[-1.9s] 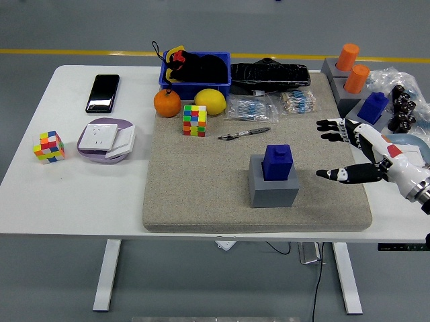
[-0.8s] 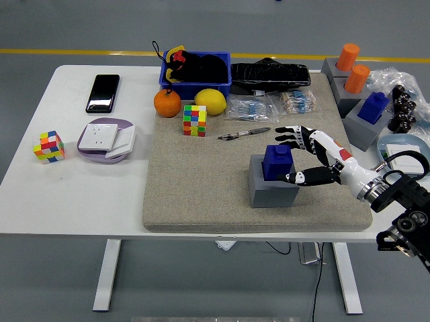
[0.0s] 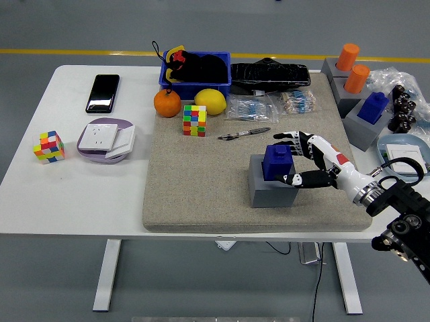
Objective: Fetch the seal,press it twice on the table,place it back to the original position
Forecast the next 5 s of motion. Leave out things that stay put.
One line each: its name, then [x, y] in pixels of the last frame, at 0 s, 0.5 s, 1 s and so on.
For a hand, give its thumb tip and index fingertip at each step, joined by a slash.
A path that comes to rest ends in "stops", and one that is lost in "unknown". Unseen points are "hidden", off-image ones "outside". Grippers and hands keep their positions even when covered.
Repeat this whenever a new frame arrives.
blue square seal: [277, 164] [277, 165] [278, 165] [277, 164] [280, 159] [294, 137] [307, 137] [313, 154] [312, 163] [302, 143] [285, 139]
right robot hand: [275, 177]/[273, 136] [273, 176]/[272, 139] [274, 172]/[273, 138] [273, 170]/[273, 144] [274, 165]/[274, 140] [288, 144]/[290, 118] [301, 143]/[304, 119] [308, 158]/[311, 136] [307, 167]/[311, 146] [297, 149]/[301, 125] [280, 146]/[284, 121]

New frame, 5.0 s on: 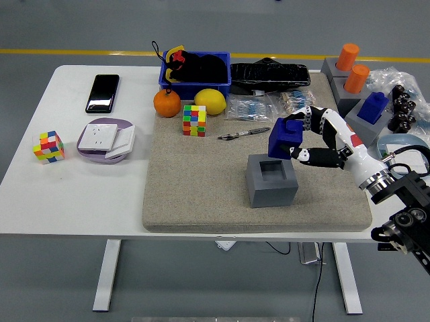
blue square seal: [285, 139] [275, 154] [271, 157] [274, 161] [269, 166] [268, 161] [272, 159] [275, 160] stops
right robot hand: [280, 146]/[284, 121] [270, 162]/[271, 137] [267, 164]/[267, 140] [269, 167]/[269, 142] [266, 172]/[264, 148] [265, 166]/[262, 142] [269, 164]/[265, 140] [272, 164]/[268, 142] [274, 167]/[270, 144] stops

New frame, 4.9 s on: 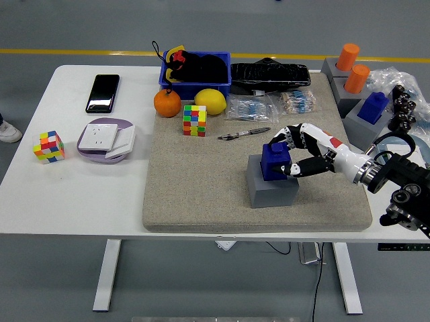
right robot hand: [272, 168]/[269, 145] [271, 172]/[264, 138] [267, 167]/[262, 131] [276, 149]/[273, 115] [330, 110]/[331, 87] [401, 104]/[406, 87] outside outside outside outside outside

